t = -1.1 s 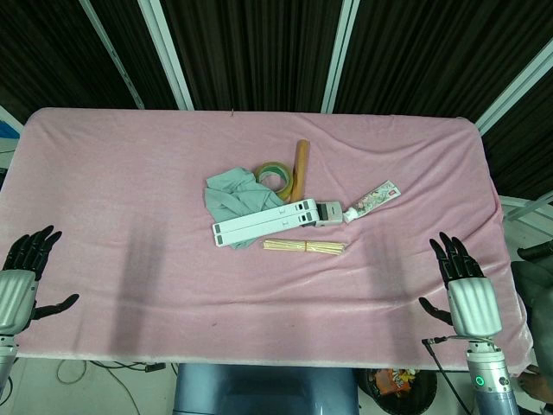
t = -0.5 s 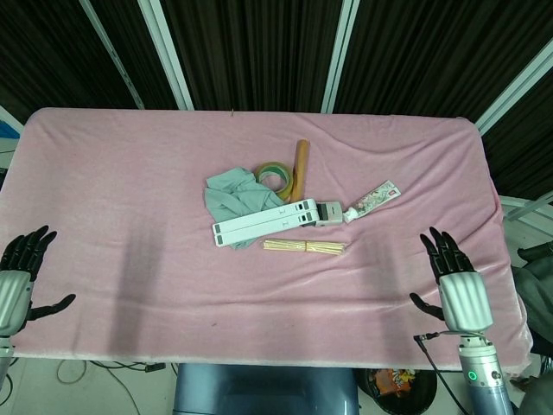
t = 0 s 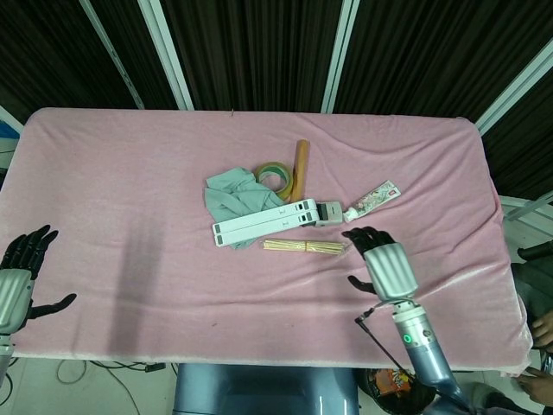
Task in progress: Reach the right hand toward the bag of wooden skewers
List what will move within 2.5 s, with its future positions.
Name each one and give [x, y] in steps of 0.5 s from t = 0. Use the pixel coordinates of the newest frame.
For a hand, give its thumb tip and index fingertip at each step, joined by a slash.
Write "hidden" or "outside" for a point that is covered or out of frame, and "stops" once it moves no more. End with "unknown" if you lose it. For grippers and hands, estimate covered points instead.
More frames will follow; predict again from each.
bag of wooden skewers: [303, 246] [303, 246] [304, 247] [305, 251] [303, 252] [354, 291]
right robot hand: [349, 278]/[343, 233] [312, 271]/[306, 240] [302, 260]/[297, 235] [301, 253]/[300, 244] [300, 254]/[300, 245] [348, 295]/[349, 284]

